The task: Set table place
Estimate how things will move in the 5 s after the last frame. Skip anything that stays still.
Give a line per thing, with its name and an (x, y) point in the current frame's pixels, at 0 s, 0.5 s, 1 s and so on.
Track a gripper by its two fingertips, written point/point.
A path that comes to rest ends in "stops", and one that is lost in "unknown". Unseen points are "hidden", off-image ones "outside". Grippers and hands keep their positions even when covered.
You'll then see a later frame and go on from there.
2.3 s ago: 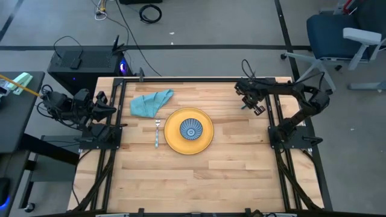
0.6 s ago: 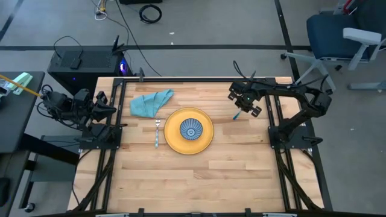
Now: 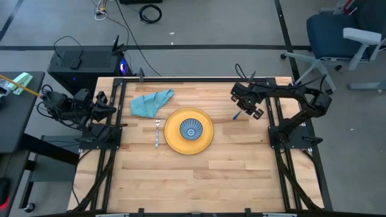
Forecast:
iridescent spoon with blue handle: (244, 107) (244, 107) (244, 107) (244, 108) (244, 108) (239, 108) (224, 95) (208, 81) (196, 111) (201, 133) (200, 129)
robot's right gripper: (242, 109)/(246, 112) (243, 106)/(246, 109) (242, 108)/(245, 110) (243, 108)/(245, 110) (243, 110)/(244, 110) (239, 110)/(239, 110) (224, 94)/(224, 94) (208, 73)/(208, 73) (195, 112)/(195, 112) (200, 135)/(200, 135) (200, 128)/(200, 128)

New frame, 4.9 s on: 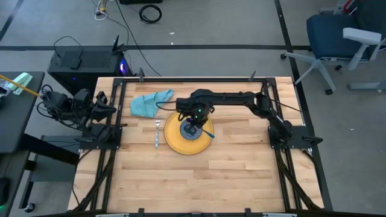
robot's right gripper: (200, 129)/(200, 129) (199, 131)/(199, 131) (198, 133)/(198, 133) (197, 133)/(197, 133) (196, 134)/(197, 132) (194, 133)/(195, 132) (205, 108)/(206, 107) (225, 146)/(225, 144) (191, 160)/(190, 158) (244, 72)/(243, 71) (287, 74)/(286, 72)

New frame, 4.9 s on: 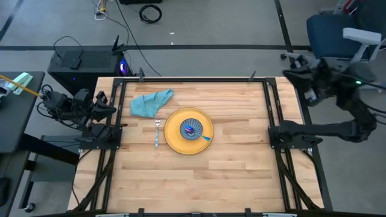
robot's left gripper: (117, 110)/(116, 111) (53, 100)/(52, 102) (58, 101)/(56, 103) (70, 104)/(69, 105) (90, 117)/(89, 119) (108, 132)/(107, 133) (119, 139)/(118, 140) (132, 134)/(131, 136) (147, 128)/(147, 129) (150, 130)/(150, 131) (150, 130)/(150, 131)
robot's right gripper: (279, 74)/(279, 72) (300, 74)/(299, 72) (313, 88)/(312, 86) (294, 89)/(293, 87) (268, 96)/(267, 95) (259, 99)/(258, 99) (255, 101)/(255, 100) (254, 101)/(254, 101) (243, 109)/(243, 108) (240, 113)/(240, 112) (240, 113)/(240, 112)

